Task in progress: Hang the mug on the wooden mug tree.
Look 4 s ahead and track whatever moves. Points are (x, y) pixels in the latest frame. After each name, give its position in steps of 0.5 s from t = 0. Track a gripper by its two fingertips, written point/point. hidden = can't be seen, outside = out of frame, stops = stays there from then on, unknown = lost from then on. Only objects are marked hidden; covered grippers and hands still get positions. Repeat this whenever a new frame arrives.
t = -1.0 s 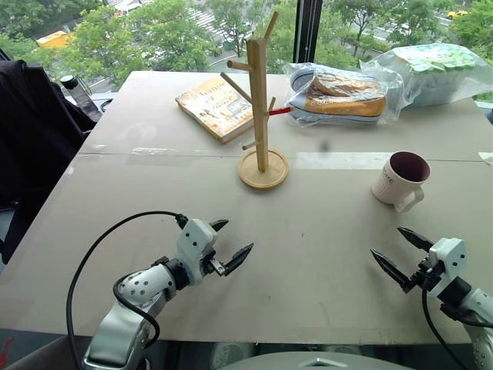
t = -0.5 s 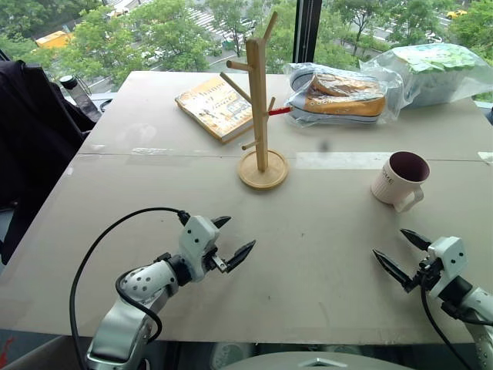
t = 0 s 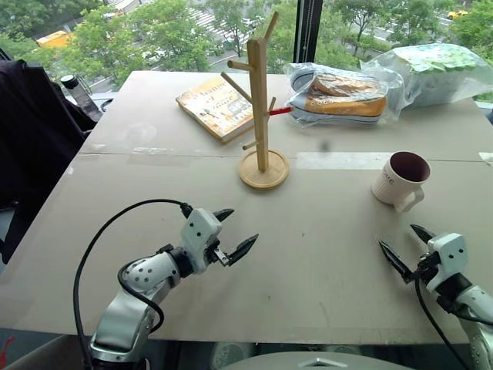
pale pink mug with dark interior: (401, 180) (401, 180) (398, 179) (384, 191) (337, 170) (303, 139) (284, 136) (289, 132) (278, 140)
left gripper: (234, 210)/(259, 234) (263, 184)/(281, 220) (273, 190)/(289, 230) (270, 191)/(287, 231) (250, 173)/(277, 203) (228, 161)/(263, 182) (223, 161)/(260, 182) stops
right gripper: (379, 241)/(410, 224) (386, 201)/(426, 204) (402, 200)/(420, 203) (406, 198)/(414, 197) (357, 149)/(361, 143) (315, 108)/(314, 100) (290, 103)/(290, 96) (290, 100)/(293, 88) (312, 121)/(335, 82)

